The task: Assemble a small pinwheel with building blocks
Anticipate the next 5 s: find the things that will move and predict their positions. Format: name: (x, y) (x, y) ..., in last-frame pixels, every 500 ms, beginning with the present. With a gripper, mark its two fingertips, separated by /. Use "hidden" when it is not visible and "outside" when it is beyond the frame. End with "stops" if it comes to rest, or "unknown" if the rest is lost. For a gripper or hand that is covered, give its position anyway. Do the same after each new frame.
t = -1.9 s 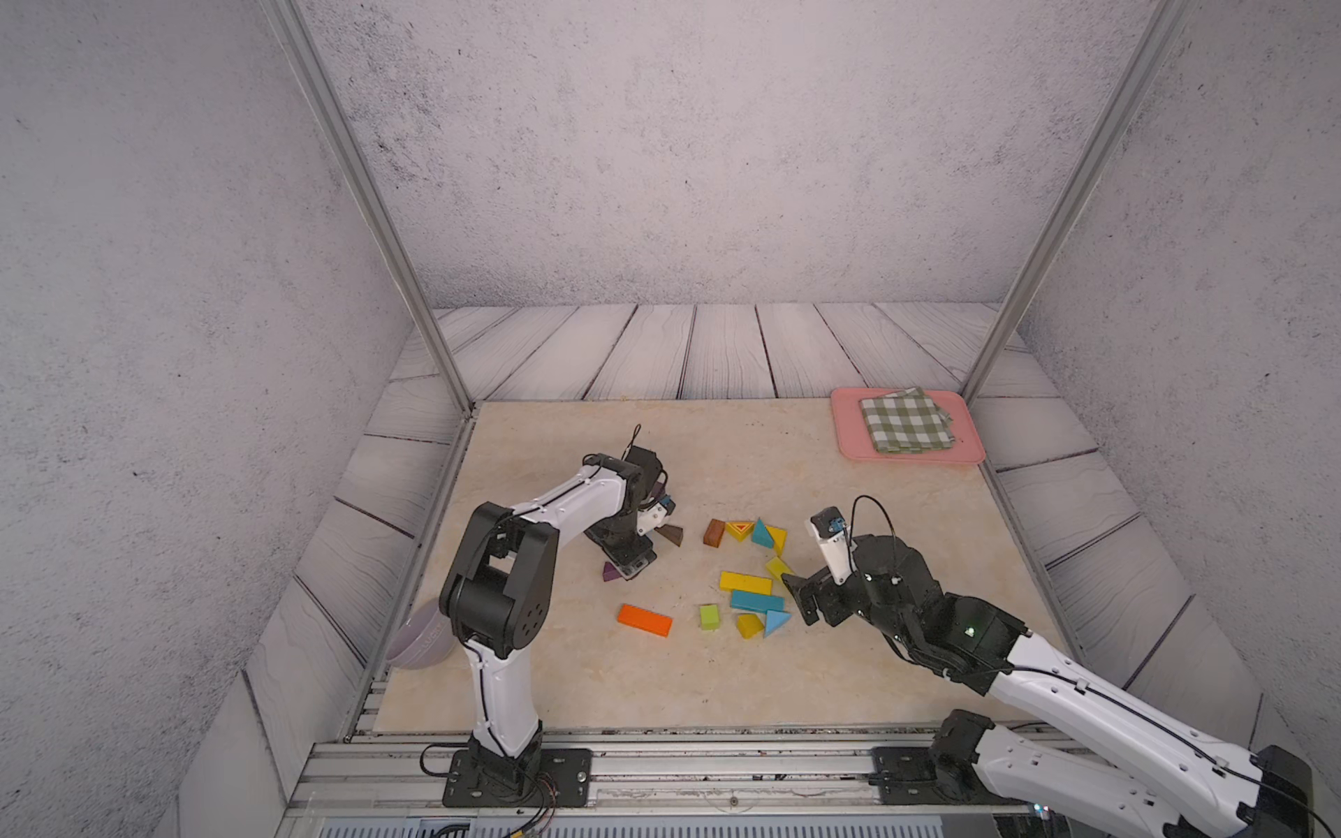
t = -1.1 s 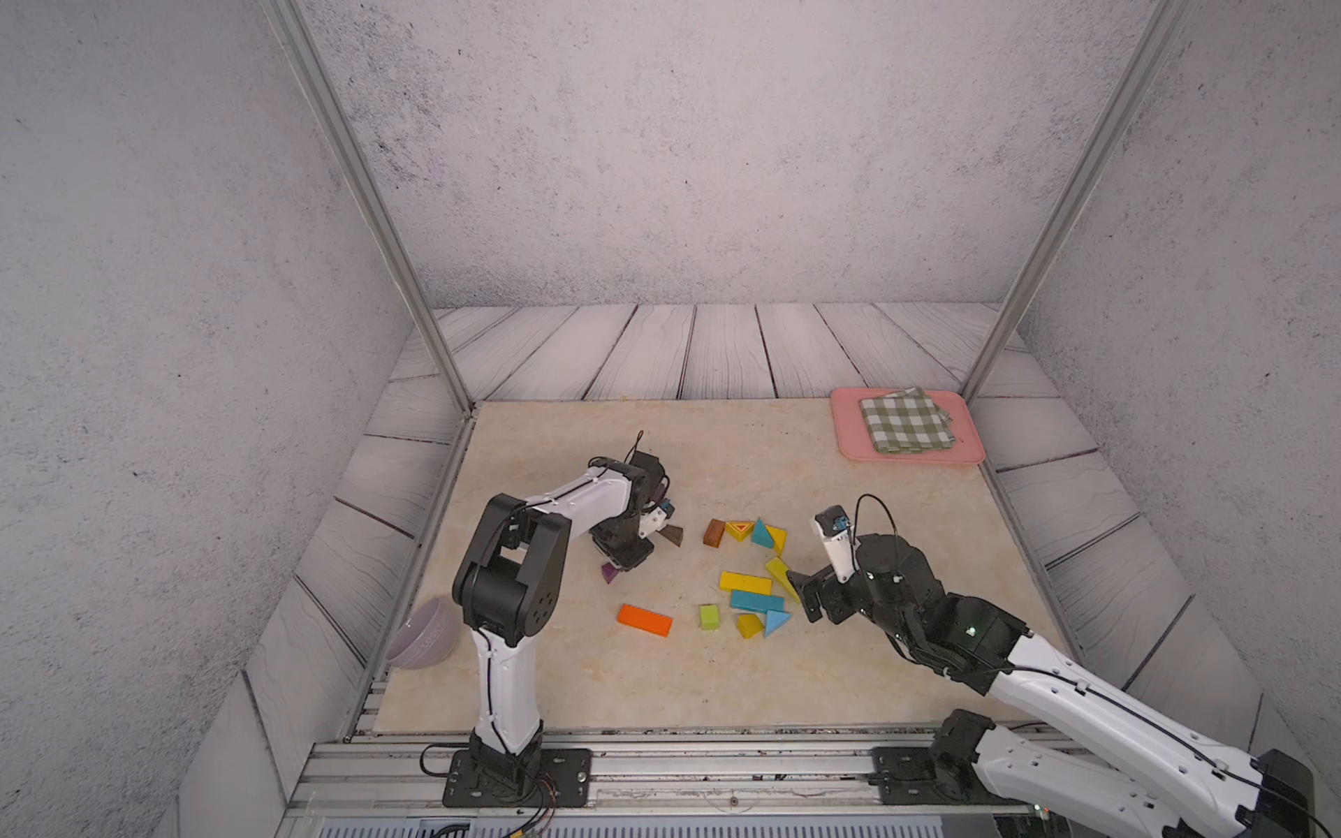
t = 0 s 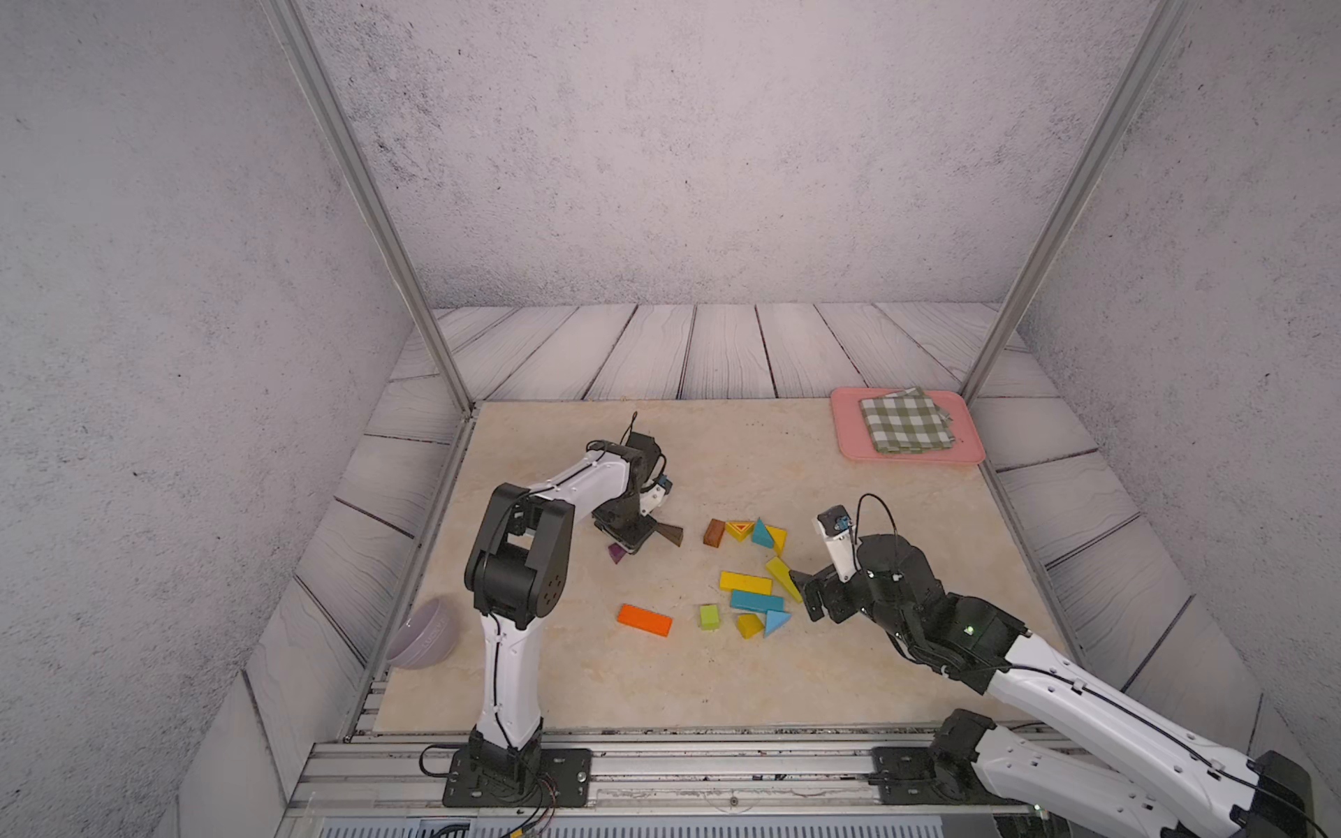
robot's left gripper: (619, 538)/(637, 552) (598, 492)/(643, 517) (497, 508)/(560, 506) (503, 537)/(562, 534) (506, 536)/(565, 533) (508, 537)/(567, 534) (509, 537)/(567, 534) (509, 538)/(567, 534) (509, 538)/(567, 534) (509, 539)/(567, 535) (539, 535)/(591, 523)
robot's right gripper: (793, 573)/(843, 544) (779, 572)/(825, 545) (668, 631)/(698, 586) (691, 588)/(720, 560) (755, 565)/(786, 546) (764, 582)/(788, 565) (748, 542)/(773, 531) (702, 538)/(728, 533) (696, 535)/(724, 532) (707, 534)/(727, 532) (714, 547)/(729, 546)

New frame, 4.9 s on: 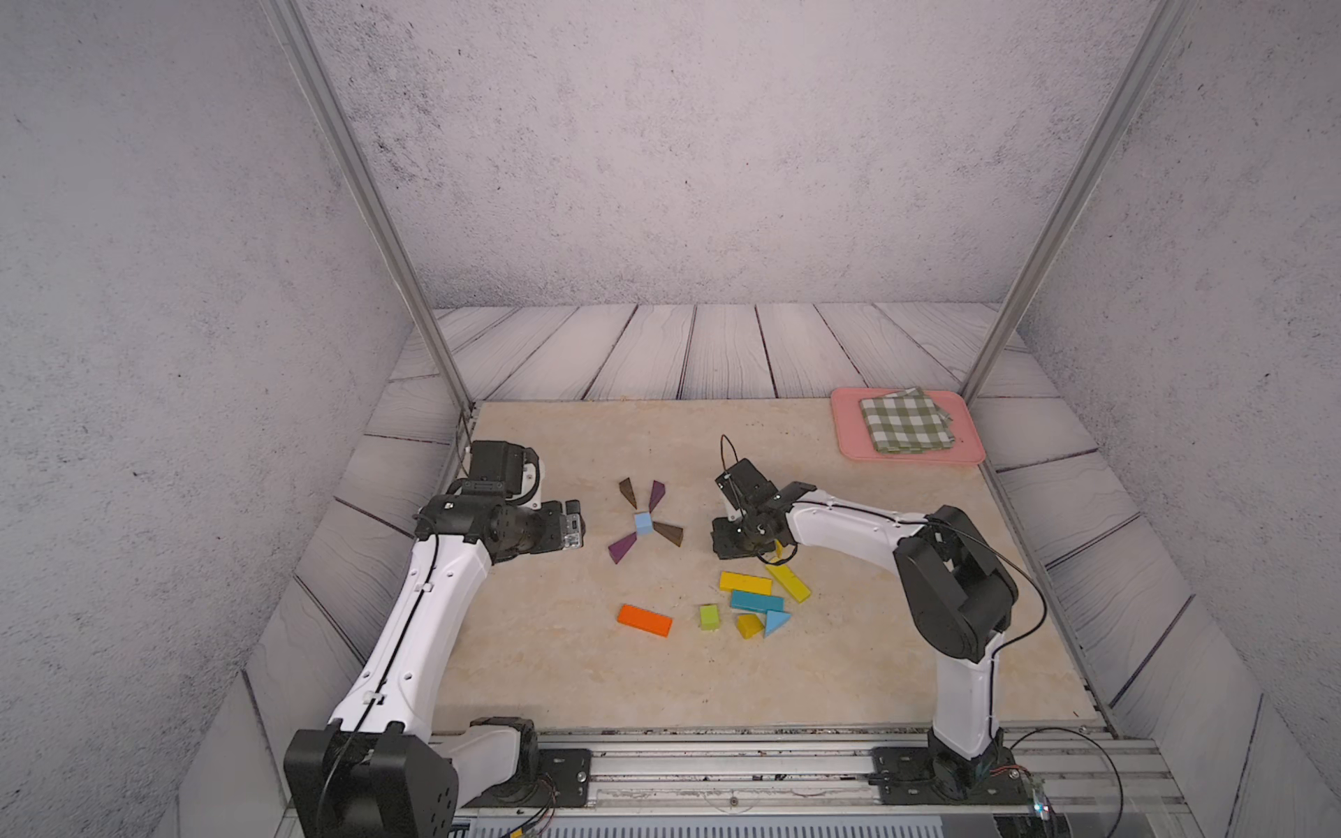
reddish-brown wedge block: hidden (708, 538) (702, 536) (702, 538) (633, 505) (591, 522) hidden hidden hidden hidden hidden
robot's left gripper: (529, 537)/(584, 528) (628, 532)/(655, 511) (682, 524)/(699, 513) (693, 522)/(699, 519) (623, 479)/(632, 478) (595, 511)/(600, 516) (608, 515)/(609, 522) (618, 518)/(617, 525) stops
robot's right gripper: (714, 549)/(730, 547) (702, 547)/(714, 546) (688, 537)/(699, 534) (688, 538)/(698, 533) (715, 544)/(749, 527) (771, 564)/(813, 548) (774, 571)/(817, 556) stops

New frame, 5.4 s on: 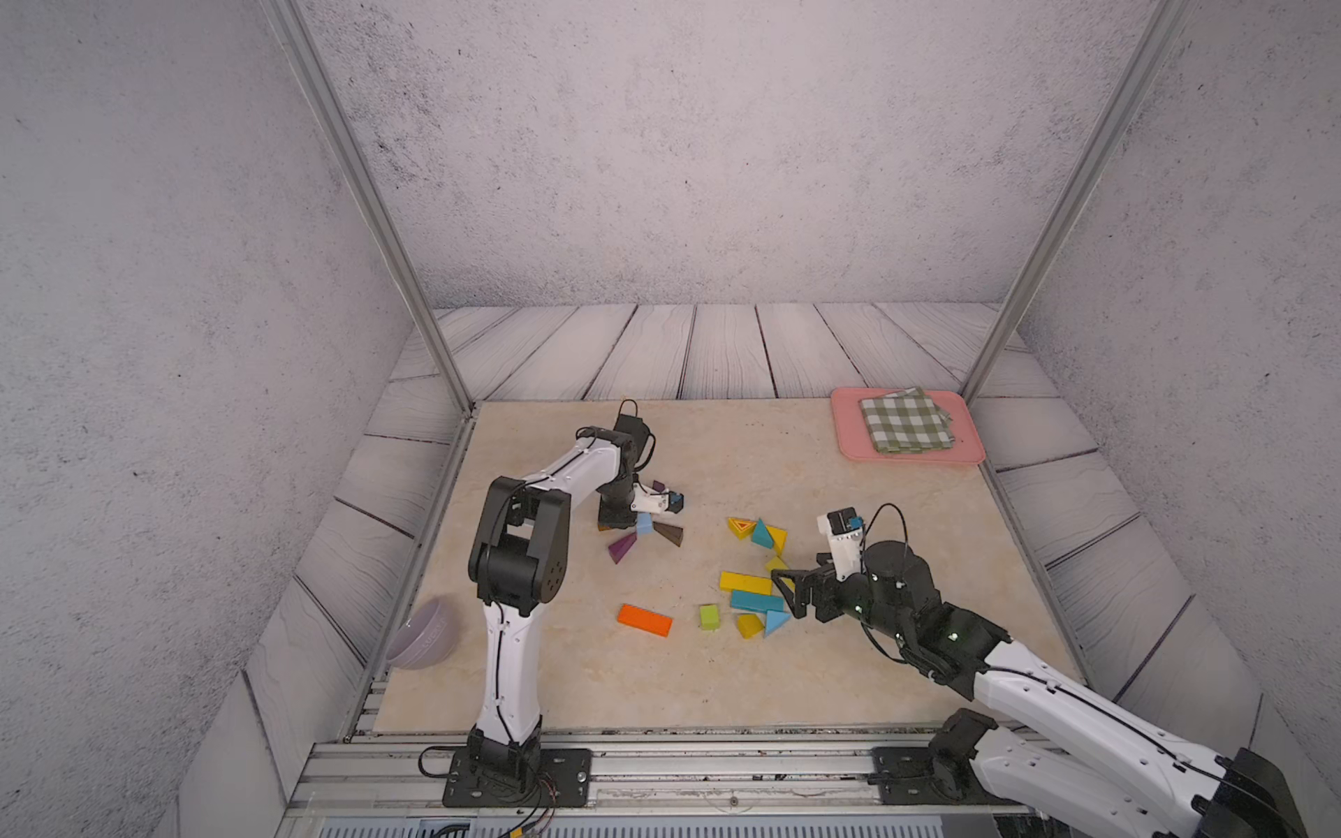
orange rectangular block: (645, 620) (645, 620) (645, 620) (645, 620) (650, 609) (658, 600) (666, 591) (668, 590) (656, 572) stops
robot's left gripper: (626, 515)/(625, 528) (622, 472)/(625, 502) (518, 472)/(579, 474) (474, 524)/(534, 506) (474, 528)/(534, 511) stops
robot's right gripper: (775, 572)/(818, 558) (773, 575)/(816, 558) (688, 644)/(718, 600) (644, 634)/(669, 600) (645, 617)/(664, 596) (649, 574)/(670, 566) (649, 585)/(680, 574) (653, 585)/(669, 580) (646, 567)/(661, 563) stops

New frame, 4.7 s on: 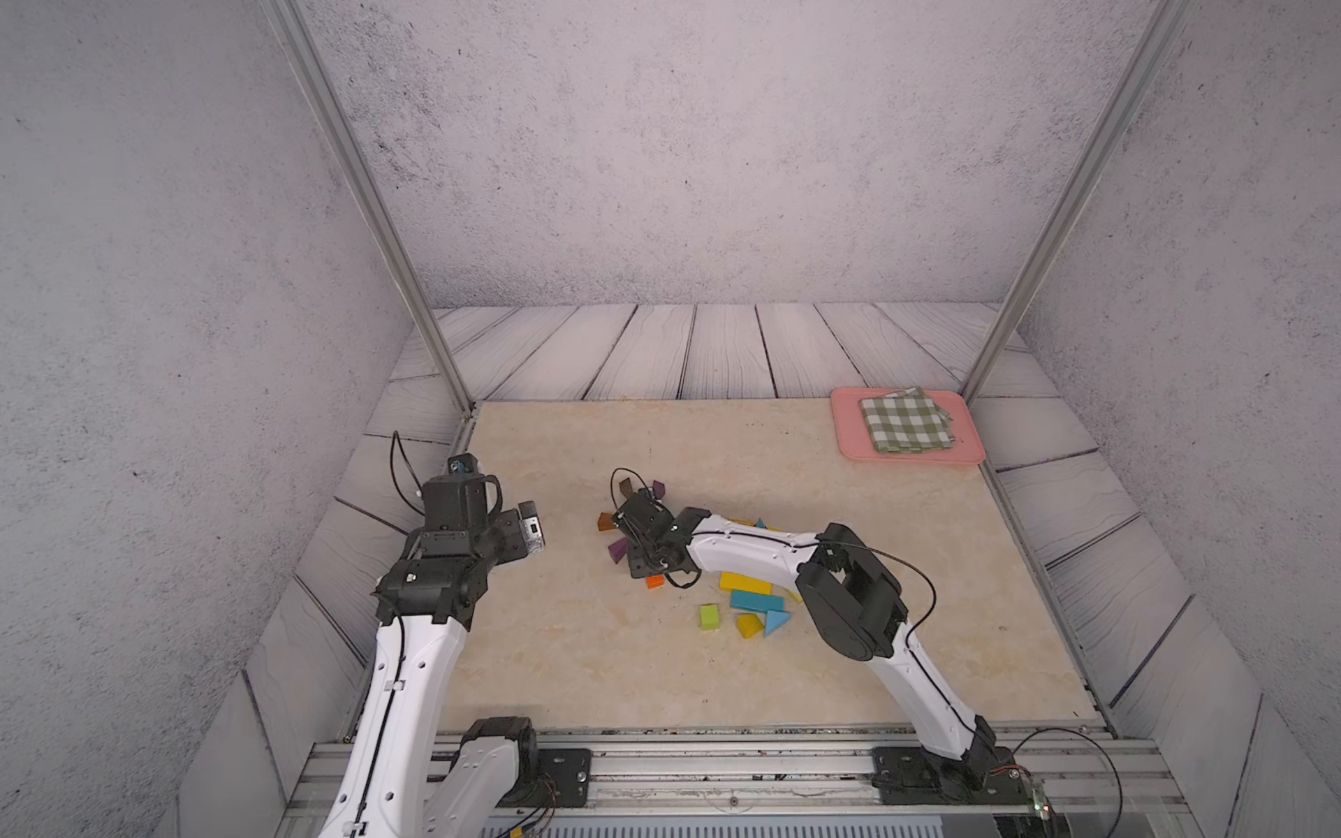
robot's right gripper: (635, 561)/(659, 556) (652, 571)/(683, 562) (724, 567)/(749, 552) (631, 574)/(661, 558) (636, 571)/(662, 559) (644, 565)/(659, 560) (645, 563)/(661, 560) (645, 564)/(661, 561) (637, 570)/(666, 564) (660, 564)/(690, 551) (746, 587)/(765, 570)

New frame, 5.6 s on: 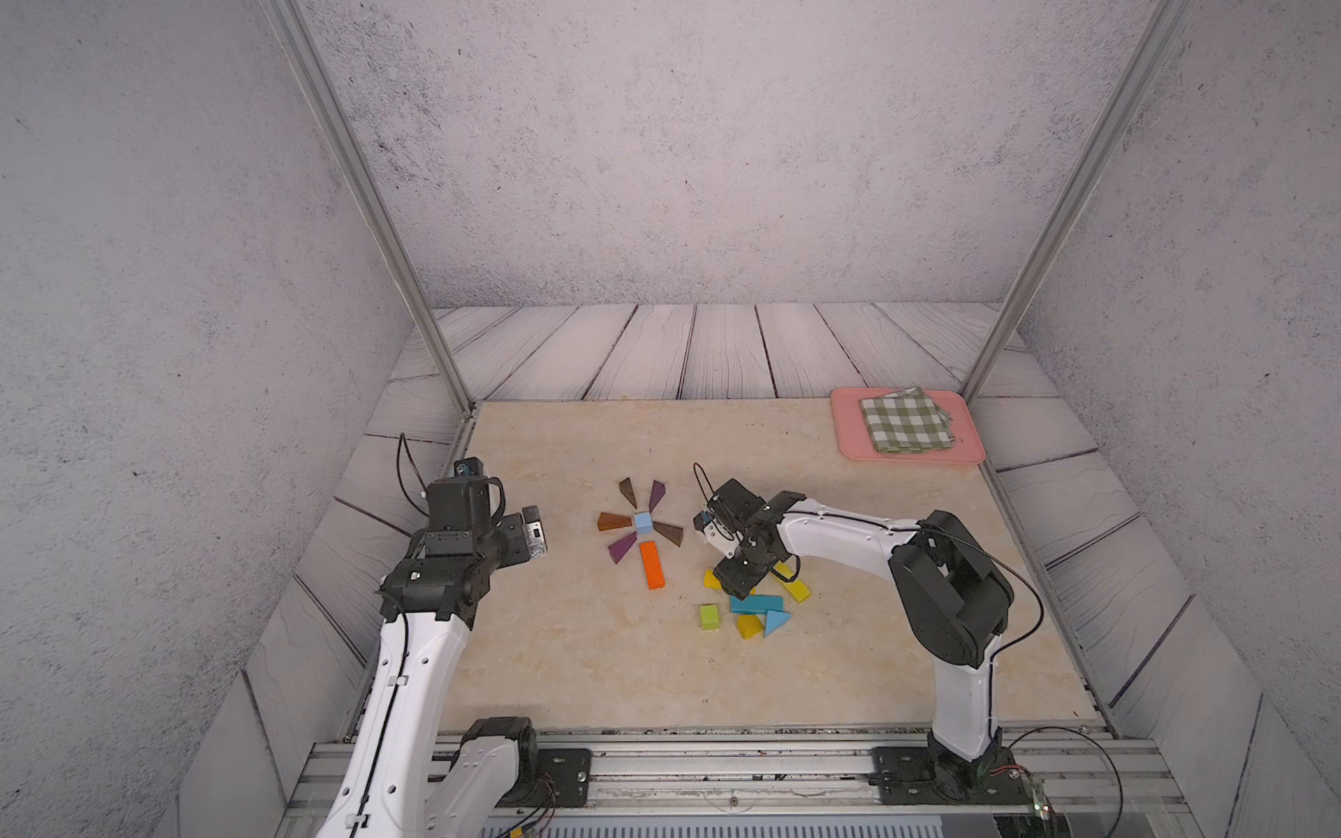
yellow rectangular block: (729, 582) (732, 577) (734, 578) (715, 579) (680, 586) (670, 605) stops
robot's right gripper: (727, 590)/(746, 569) (714, 579)/(734, 558) (719, 589)/(734, 570) (709, 561)/(721, 550) (661, 615)/(678, 608) (658, 612)/(675, 607) (651, 611)/(668, 607) (656, 610)/(673, 605) (652, 608)/(673, 603) stops

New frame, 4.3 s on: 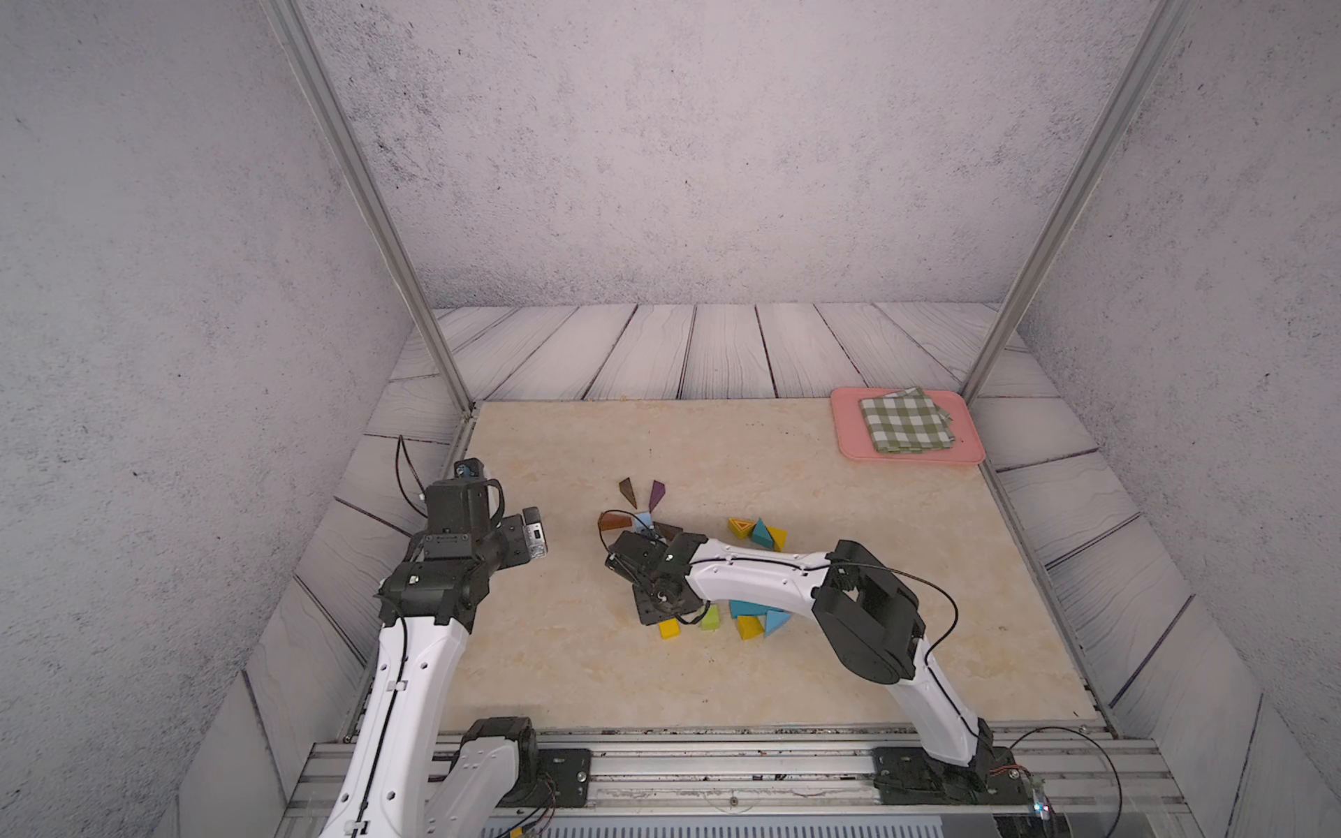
robot's right gripper: (651, 608)/(675, 601) (650, 607)/(675, 600) (669, 591)/(700, 580) (702, 622)/(729, 612) (699, 620)/(722, 612) (713, 587)/(730, 582) (826, 514)/(843, 513) (822, 525)/(838, 524) (812, 518)/(839, 515) (790, 518)/(817, 511) (775, 543)/(799, 536)

